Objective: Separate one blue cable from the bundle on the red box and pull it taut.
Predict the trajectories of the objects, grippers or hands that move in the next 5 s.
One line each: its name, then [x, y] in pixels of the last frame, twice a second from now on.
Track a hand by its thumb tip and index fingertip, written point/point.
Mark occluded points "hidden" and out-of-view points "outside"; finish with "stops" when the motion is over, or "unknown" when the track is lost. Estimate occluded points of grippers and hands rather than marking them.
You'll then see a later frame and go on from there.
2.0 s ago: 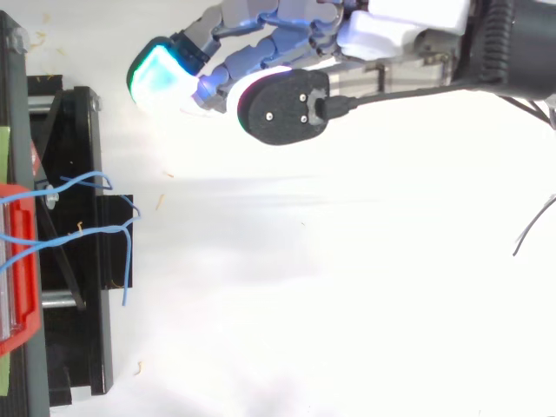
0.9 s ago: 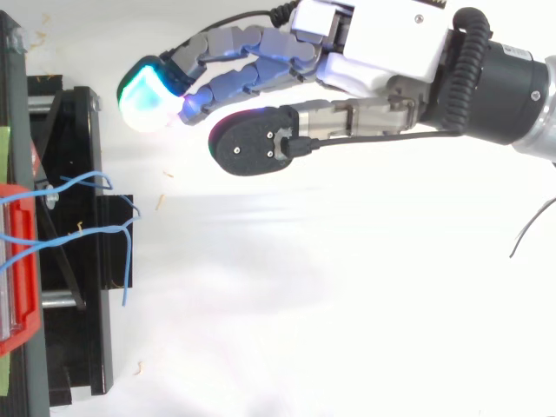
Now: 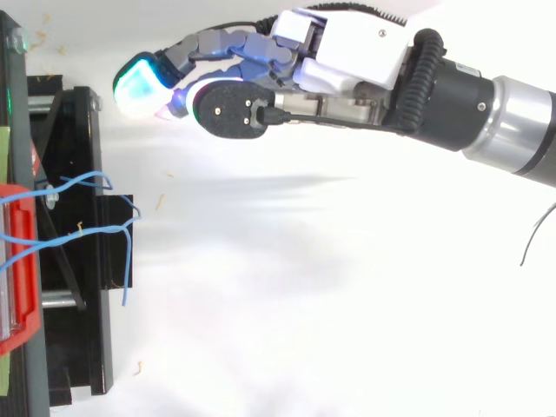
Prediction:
long blue cable: [66, 185] [66, 185] [66, 190] [67, 202] [70, 214] [75, 222] [80, 241] [83, 252] [90, 274] [101, 279] [104, 287]
wavy blue cable: [87, 228] [87, 228] [87, 228] [87, 230] [87, 238] [88, 250] [89, 269] [90, 282] [97, 303] [103, 308] [107, 314]
blue cable with bent end: [87, 239] [87, 239] [87, 239] [88, 240] [90, 246] [92, 256] [96, 269] [99, 280] [106, 296] [110, 302] [114, 311]
robot hand: [189, 100]/[135, 111] [183, 110]/[130, 121] [161, 155]/[109, 155] [137, 214]/[89, 204] [130, 250]/[89, 231] [130, 273]/[94, 249] [131, 303]/[95, 275] [131, 315]/[99, 292] [142, 337]/[104, 315] [143, 335]/[113, 320] [161, 345]/[125, 330]

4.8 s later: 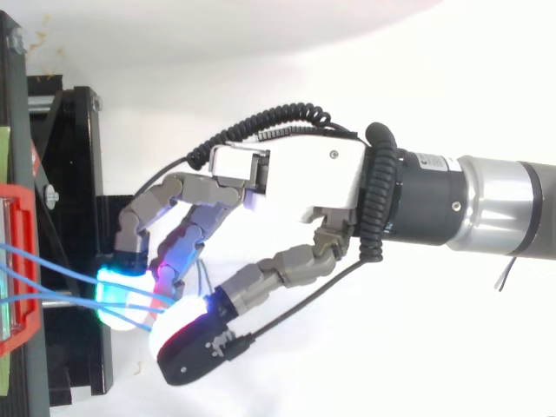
long blue cable: [104, 283] [104, 294] [106, 296] [107, 299] [109, 301] [114, 300] [124, 294] [132, 289] [137, 275] [139, 262] [141, 249]
wavy blue cable: [106, 309] [108, 321] [108, 322] [109, 323] [109, 324] [113, 324] [119, 318] [122, 311] [125, 304] [126, 295] [126, 287]
blue cable with bent end: [113, 306] [116, 319] [117, 321] [118, 324] [118, 325] [121, 326] [129, 320] [139, 313] [141, 301] [142, 291] [144, 281]
robot hand: [155, 344]/[122, 323] [170, 346]/[129, 341] [168, 348]/[133, 341] [166, 351]/[137, 340] [162, 347]/[139, 340] [170, 347]/[141, 343] [184, 351]/[152, 339] [166, 318]/[159, 332] [181, 322]/[157, 315] [183, 310]/[158, 303] [185, 297]/[159, 292]

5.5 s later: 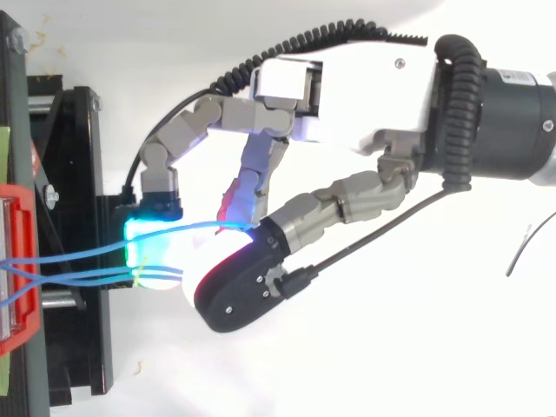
long blue cable: [143, 236] [148, 230] [152, 223] [158, 228] [160, 221] [159, 223] [159, 225] [161, 232] [166, 242] [171, 242] [173, 248]
wavy blue cable: [127, 278] [127, 280] [127, 281] [76, 258] [85, 233] [85, 235] [85, 237] [88, 238] [91, 237] [94, 237] [87, 238]
blue cable with bent end: [146, 271] [149, 276] [152, 281] [193, 275] [45, 281] [69, 272] [93, 263] [95, 267] [78, 274] [86, 273] [82, 269]
robot hand: [188, 284]/[160, 281] [200, 281]/[172, 273] [213, 277]/[184, 265] [237, 288]/[205, 267] [222, 249]/[203, 257] [226, 238]/[211, 239] [231, 226]/[218, 222] [227, 237]/[215, 227] [223, 263]/[210, 252] [233, 266]/[219, 256] [223, 276]/[215, 267]

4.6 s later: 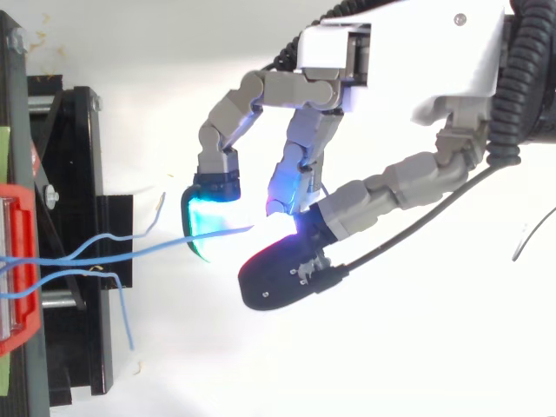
long blue cable: [172, 242] [174, 249] [214, 250] [219, 253] [222, 253] [211, 257] [192, 266] [172, 275] [157, 280] stops
wavy blue cable: [96, 238] [85, 238] [90, 240] [89, 238] [88, 238] stops
blue cable with bent end: [89, 276] [80, 268] [88, 274] [85, 273] [84, 271] [85, 270] [87, 267] [90, 261] stops
robot hand: [235, 267]/[220, 256] [220, 279]/[214, 269] [241, 284]/[234, 268] [245, 283]/[241, 271] [254, 282]/[250, 271] [264, 274]/[259, 268] [260, 274]/[253, 270] [247, 281]/[236, 277] [239, 285]/[226, 280] stops

